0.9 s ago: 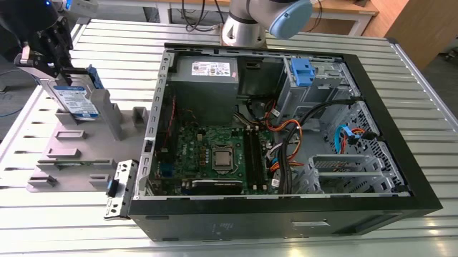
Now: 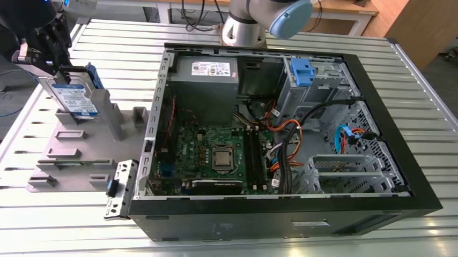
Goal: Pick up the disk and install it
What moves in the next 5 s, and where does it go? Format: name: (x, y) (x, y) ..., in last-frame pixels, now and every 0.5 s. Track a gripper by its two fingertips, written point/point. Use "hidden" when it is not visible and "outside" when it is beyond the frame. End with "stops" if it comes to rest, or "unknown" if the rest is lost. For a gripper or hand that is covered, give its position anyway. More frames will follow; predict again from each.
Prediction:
hard disk in blue caddy: (74, 93) (74, 93) (74, 91) (73, 89) (69, 84) (66, 78) (64, 73) (62, 70) stops
gripper: (71, 73)/(66, 82) (71, 73)/(66, 82) (71, 73)/(66, 82) (68, 69)/(64, 78) (65, 63)/(60, 72) (61, 56)/(55, 65) (57, 50)/(52, 59) (56, 48)/(50, 57) stops

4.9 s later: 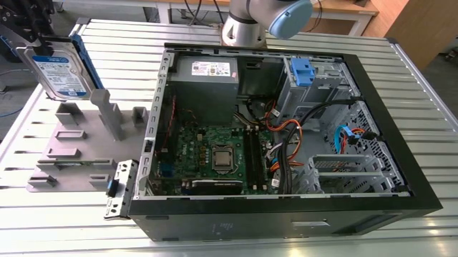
hard disk in blue caddy: (62, 69) (61, 67) (59, 65) (58, 63) (57, 62) (57, 61) (56, 60) stops
gripper: (55, 45)/(49, 55) (54, 45)/(48, 54) (53, 42)/(47, 52) (51, 40)/(45, 49) (51, 38)/(44, 48) (50, 38)/(44, 47) (50, 37)/(43, 46) (49, 36)/(43, 45) stops

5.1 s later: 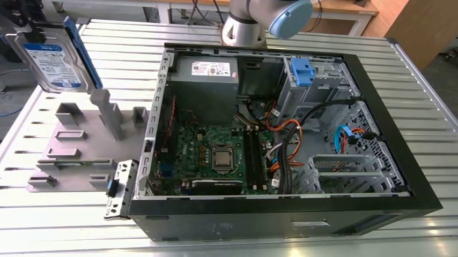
hard disk in blue caddy: (54, 57) (54, 56) (53, 55) (53, 53) (52, 52) (51, 51) (51, 50) (50, 50) (49, 48) stops
gripper: (47, 33)/(41, 42) (47, 32)/(40, 41) (46, 30)/(39, 40) (45, 29)/(38, 38) (44, 27)/(37, 36) (44, 26)/(37, 36) (43, 26)/(36, 35) (42, 24)/(35, 33) (41, 22)/(34, 31) stops

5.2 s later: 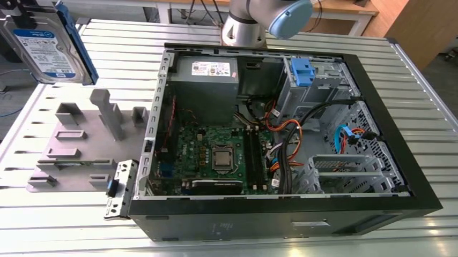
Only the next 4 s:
hard disk in blue caddy: (49, 45) (48, 44) (47, 42) (46, 40) (45, 38) (44, 36) stops
gripper: (39, 19)/(32, 28) (39, 19)/(32, 28) (38, 16)/(30, 26) (35, 12)/(28, 21) (33, 7)/(25, 17) (32, 6)/(24, 15) stops

